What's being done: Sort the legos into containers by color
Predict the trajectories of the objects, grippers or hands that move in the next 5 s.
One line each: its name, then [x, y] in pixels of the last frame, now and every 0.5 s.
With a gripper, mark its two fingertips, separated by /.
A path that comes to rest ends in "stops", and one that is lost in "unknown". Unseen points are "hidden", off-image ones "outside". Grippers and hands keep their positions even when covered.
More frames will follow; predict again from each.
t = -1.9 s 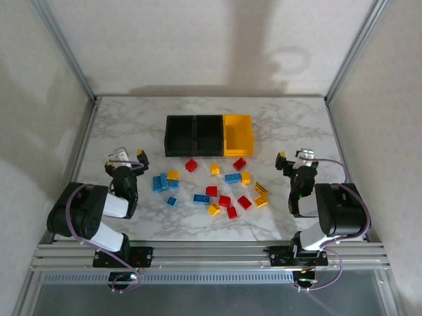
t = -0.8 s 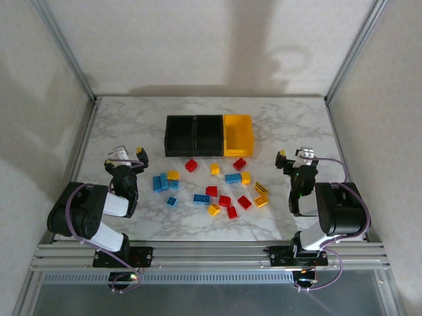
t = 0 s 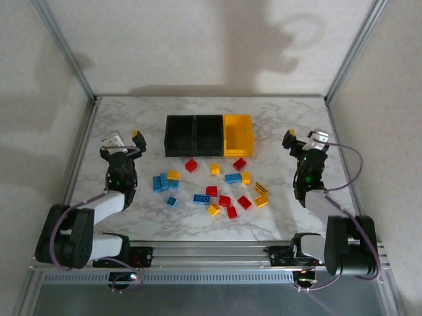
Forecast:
small yellow lego brick: [215, 169] [215, 169] [215, 169] [215, 169] [215, 169] [222, 155] [237, 129] [236, 132] stops
robot's left gripper: [111, 141]/[133, 132] [129, 131]/[143, 119] [160, 171]/[171, 164] [160, 182]/[171, 174] [160, 183]/[172, 174] [169, 181]/[181, 173] [186, 175]/[199, 169] [187, 175]/[200, 169] [187, 175]/[200, 169] [186, 175]/[200, 169] [182, 173]/[195, 167]
robot's right gripper: [293, 131]/[316, 138] [297, 119]/[307, 127] [242, 156]/[255, 160] [210, 166]/[224, 166] [212, 166]/[218, 166] [219, 151]/[225, 151] [236, 124]/[242, 125] [236, 127]/[241, 129] [234, 131]/[241, 132] [232, 131]/[241, 133] [235, 126]/[245, 129]

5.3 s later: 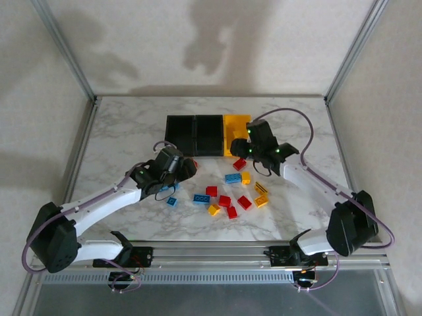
red square lego brick: [211, 191] [211, 191] [211, 191] [211, 191] hidden [206, 133] [206, 136] [207, 140] stops
robot's left gripper: [178, 172]/[191, 167] [176, 178]/[190, 173] [168, 188]/[182, 182] [168, 191]/[182, 185] [169, 189]/[183, 184] [171, 188]/[185, 182] [172, 188]/[185, 182] [172, 187]/[186, 182] [168, 183]/[181, 177] [165, 182]/[179, 175] [160, 184]/[170, 179]
robot's right gripper: [234, 147]/[244, 149] [218, 173]/[233, 174] [204, 184]/[218, 185] [206, 190]/[217, 190] [200, 163]/[209, 163] [204, 130]/[212, 133] [203, 133]/[211, 138] [202, 132]/[212, 139] [203, 129]/[214, 134] [208, 147]/[220, 150] [221, 163]/[231, 165]

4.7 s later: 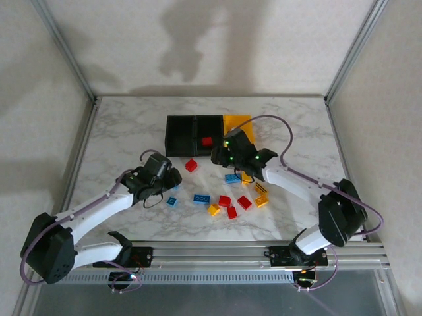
robot's left gripper: [163, 183]/[176, 177] [159, 185]/[168, 180] [161, 182]/[167, 180] [161, 182]/[167, 179] [161, 181]/[168, 178] [163, 181]/[169, 178] [164, 181]/[171, 179] [166, 180]/[171, 178] [166, 180]/[171, 179] [166, 178]/[170, 177] [167, 170]/[171, 169]
robot's right gripper: [215, 156]/[226, 158] [221, 164]/[231, 166] [221, 163]/[231, 165] [221, 163]/[231, 165] [220, 164]/[230, 166] [221, 165]/[231, 167] [221, 166]/[231, 168] stops

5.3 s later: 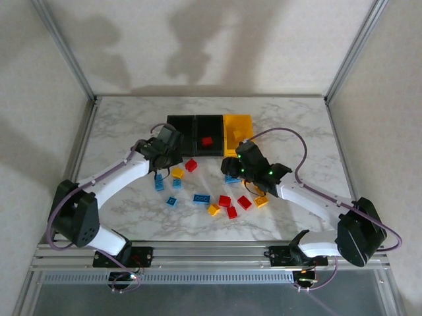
robot's left gripper: [170, 158]/[174, 157] [179, 140]/[183, 139] [178, 143]/[184, 141] [172, 138]/[182, 135] [168, 163]/[180, 160] [174, 179]/[187, 176] [170, 186]/[184, 183] [172, 186]/[185, 184] [173, 187]/[187, 184] [175, 188]/[189, 186] [177, 189]/[190, 187]
robot's right gripper: [224, 165]/[234, 168] [227, 166]/[237, 169] [230, 167]/[240, 170] [231, 168]/[241, 171] [233, 170]/[245, 173] [225, 183]/[239, 185] [216, 196]/[230, 198] [215, 201]/[229, 203] [217, 200]/[228, 202] [217, 200]/[231, 200] [218, 195]/[229, 195]

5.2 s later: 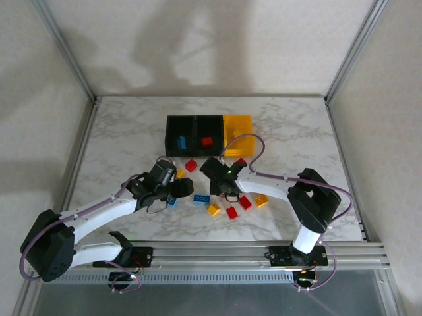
red square lego brick: [222, 192] [216, 163] [211, 135] [208, 131] [204, 131] stops
robot's left gripper: [177, 189]/[190, 186] [176, 178]/[190, 175] [175, 178]/[188, 174] [173, 178]/[187, 174] [172, 178]/[186, 174] [166, 178]/[180, 172] [178, 179]/[192, 174] stops
robot's right gripper: [216, 189]/[227, 189] [207, 133]/[217, 135] [207, 126]/[217, 128] [204, 129]/[214, 131] [202, 128]/[214, 131] [211, 133]/[223, 135] [237, 172]/[249, 173] [243, 176]/[255, 178] [243, 173]/[255, 175] [241, 175]/[253, 176] [246, 175]/[254, 176]

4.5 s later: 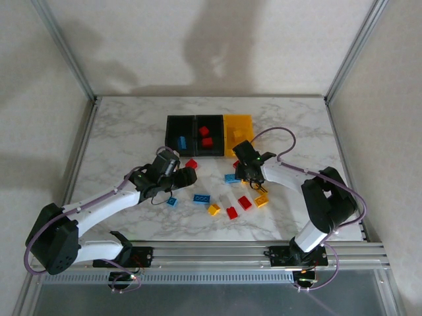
small yellow lego brick: [245, 178] [247, 177] [247, 165] [239, 138] [235, 140] [237, 142] stops
yellow lego brick with black stripes: [261, 189] [261, 189] [261, 189] [261, 189] [261, 189] [261, 189] [261, 189] [261, 189] [261, 189] [260, 188] [252, 162]
robot's left gripper: [179, 180]/[193, 175] [179, 180]/[193, 175] [180, 180]/[194, 175] [185, 171]/[199, 166] [186, 171]/[199, 167] [185, 171]/[199, 166] [179, 172]/[194, 167] [178, 173]/[193, 167] [194, 175]/[209, 171] stops
robot's right gripper: [241, 175]/[253, 176] [246, 175]/[253, 176] [247, 164]/[254, 165] [236, 133]/[242, 134] [233, 136]/[239, 138] [232, 136]/[240, 138] [235, 137]/[246, 140] [243, 167]/[258, 171] [255, 184]/[269, 188] [257, 186]/[264, 188] [252, 163]/[257, 164]

